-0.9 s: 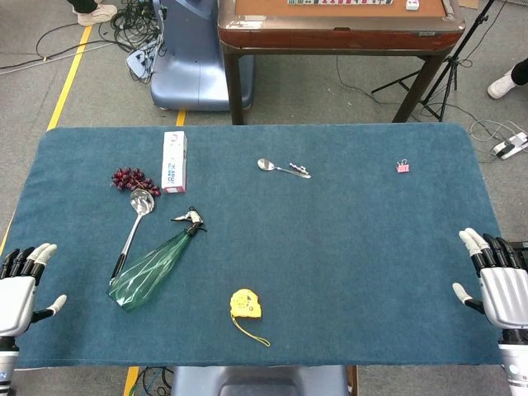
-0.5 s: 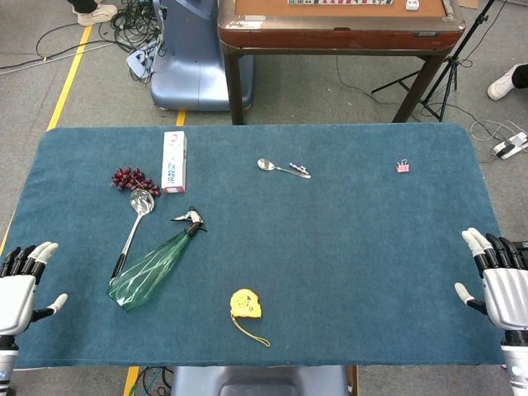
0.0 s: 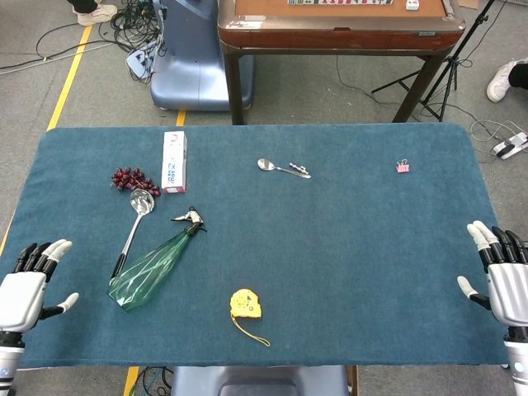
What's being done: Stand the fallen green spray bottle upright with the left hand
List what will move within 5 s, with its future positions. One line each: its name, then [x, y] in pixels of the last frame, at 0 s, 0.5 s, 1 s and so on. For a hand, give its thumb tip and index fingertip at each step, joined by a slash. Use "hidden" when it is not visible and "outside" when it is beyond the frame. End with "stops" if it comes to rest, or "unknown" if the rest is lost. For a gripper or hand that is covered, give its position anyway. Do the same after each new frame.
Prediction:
green spray bottle: [153, 266] [153, 266] [153, 266] [153, 266] [152, 263] [147, 255] [142, 247] stops
left robot hand: [77, 295]/[71, 243] [106, 295]/[107, 243] [135, 302]/[144, 248] [149, 306]/[163, 253] [152, 302]/[167, 251] [135, 288]/[149, 238] [123, 275]/[134, 226] [146, 271]/[159, 224] [159, 266]/[170, 222] [163, 260]/[170, 218] [161, 256]/[166, 218]
right robot hand: [460, 278]/[469, 225] [460, 277]/[470, 224] [460, 277]/[471, 224] [461, 278]/[472, 225] [463, 279]/[474, 226] [463, 279]/[474, 226] [463, 278]/[474, 225] [464, 278]/[474, 225] [464, 279]/[474, 225] [466, 280]/[477, 226] [469, 280]/[479, 227]

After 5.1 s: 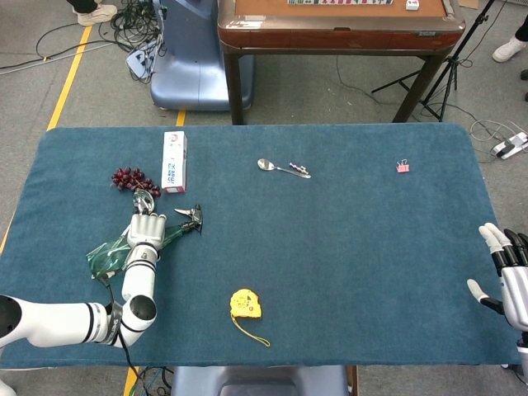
green spray bottle: [139, 246] [139, 246] [141, 248] [141, 247] [149, 234] [175, 222] [195, 221] [200, 210] [196, 210] [191, 213] [188, 217]
left robot hand: [159, 255]/[164, 218] [162, 253]/[166, 219] [166, 251]/[172, 219] [167, 249]/[173, 218] [171, 240]/[172, 207] [189, 231]/[184, 197] [207, 226]/[196, 194] [209, 212]/[196, 183] [203, 214]/[194, 184] [192, 220]/[186, 186] [178, 228]/[169, 191]

